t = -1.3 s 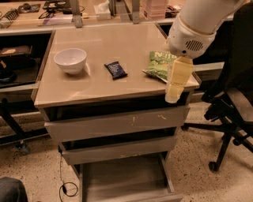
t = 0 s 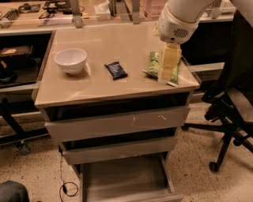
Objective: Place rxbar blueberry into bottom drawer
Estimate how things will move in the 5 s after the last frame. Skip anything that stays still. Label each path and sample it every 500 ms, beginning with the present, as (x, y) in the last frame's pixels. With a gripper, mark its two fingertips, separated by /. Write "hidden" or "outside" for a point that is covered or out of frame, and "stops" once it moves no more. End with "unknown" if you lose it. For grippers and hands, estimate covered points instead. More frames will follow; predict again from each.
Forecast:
robot gripper with yellow fingers: (163, 82)/(153, 32) (158, 80)/(147, 33) (154, 79)/(142, 34) (147, 76)/(134, 36) (140, 73)/(127, 38) (133, 72)/(120, 40) (128, 76)/(116, 43) (124, 78)/(112, 45) (123, 77)/(112, 44) (123, 77)/(111, 44) (122, 79)/(111, 46)

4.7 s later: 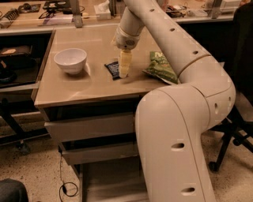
dark blue RXBAR snack bar: (116, 70) (116, 70) (116, 70) (116, 70) (116, 69) (116, 70) (116, 68) (117, 66) (118, 67) (119, 68) (122, 71)
robot gripper with yellow fingers: (123, 77)/(111, 44) (121, 79)/(110, 47) (119, 80)/(110, 52) (118, 78)/(112, 62) (117, 76)/(113, 67) (117, 76)/(114, 67) (117, 75)/(114, 65) (116, 72)/(114, 63) (116, 69)/(114, 62) (116, 66)/(114, 60) (119, 64)/(117, 60)

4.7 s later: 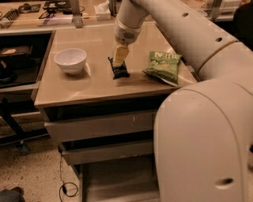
dark blue RXBAR snack bar: (119, 68) (123, 75) (124, 86) (125, 89) (129, 97) (131, 112) (132, 119) (133, 135) (134, 144) (133, 152) (132, 161)
robot gripper with yellow fingers: (116, 65)/(115, 60) (119, 67)/(118, 63) (122, 78)/(121, 74) (123, 81)/(122, 76) (127, 89)/(126, 84) (130, 103)/(128, 99) (132, 110)/(130, 105) (133, 127)/(132, 123) (134, 136)/(132, 132) (133, 145)/(132, 141) (133, 154)/(132, 151)

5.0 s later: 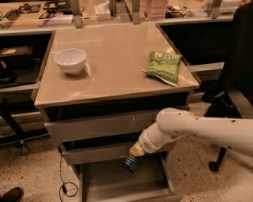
dark blue RXBAR snack bar: (132, 161) (132, 162) (132, 168) (130, 169) (127, 170) (124, 171) (123, 172) (121, 174) (121, 175) (120, 176) (117, 177)
robot gripper with yellow fingers: (133, 154)/(132, 151) (133, 156)/(132, 153) (134, 162)/(133, 159) (132, 163)/(131, 161) (129, 164)/(129, 162) (126, 165)/(126, 163) (125, 167)/(125, 165) (124, 169)/(124, 167) (124, 171)/(123, 169) (123, 172)/(122, 170) (120, 173)/(120, 171)

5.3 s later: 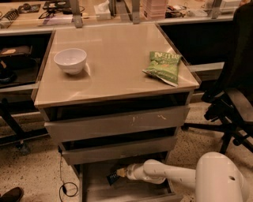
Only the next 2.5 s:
robot gripper with yellow fingers: (118, 173)/(118, 171) (118, 172)/(118, 170) (119, 171)/(119, 169) (119, 170)/(119, 169) (119, 170)/(119, 169) (112, 171)/(118, 167)

